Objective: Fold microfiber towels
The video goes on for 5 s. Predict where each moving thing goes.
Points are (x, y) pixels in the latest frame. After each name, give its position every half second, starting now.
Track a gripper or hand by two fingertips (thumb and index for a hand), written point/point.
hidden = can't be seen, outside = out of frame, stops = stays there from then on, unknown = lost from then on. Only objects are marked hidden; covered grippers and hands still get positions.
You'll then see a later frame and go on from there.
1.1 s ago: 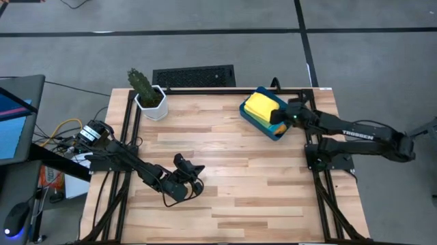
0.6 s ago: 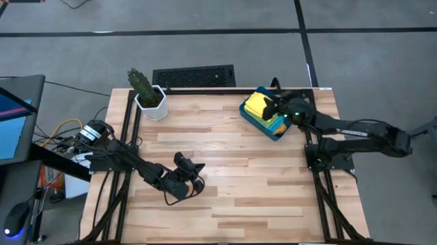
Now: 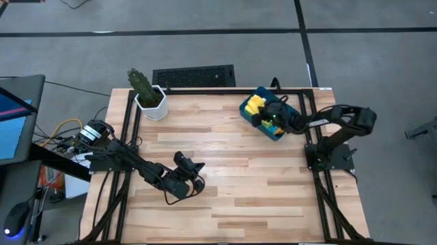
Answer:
robot's left gripper: (205, 164)/(205, 164) (205, 164)/(205, 164) (204, 164)/(204, 164) (205, 160)/(205, 160) (194, 138)/(194, 138) (182, 130)/(182, 130) (171, 123)/(171, 123) (168, 128)/(168, 128) stops
robot's right gripper: (258, 108)/(258, 108) (258, 98)/(259, 98) (251, 108)/(252, 107) (255, 96)/(255, 96) (272, 107)/(272, 106) (271, 118)/(271, 117) (275, 108)/(276, 107) (274, 111)/(274, 110) stops

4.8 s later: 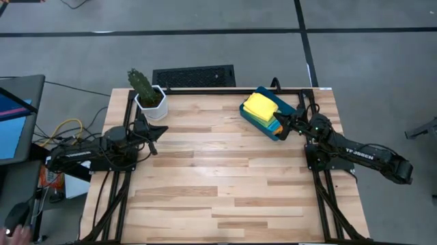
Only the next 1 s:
human hand: (3, 229)/(19, 226) (5, 224)/(22, 221) (7, 219)/(25, 216)

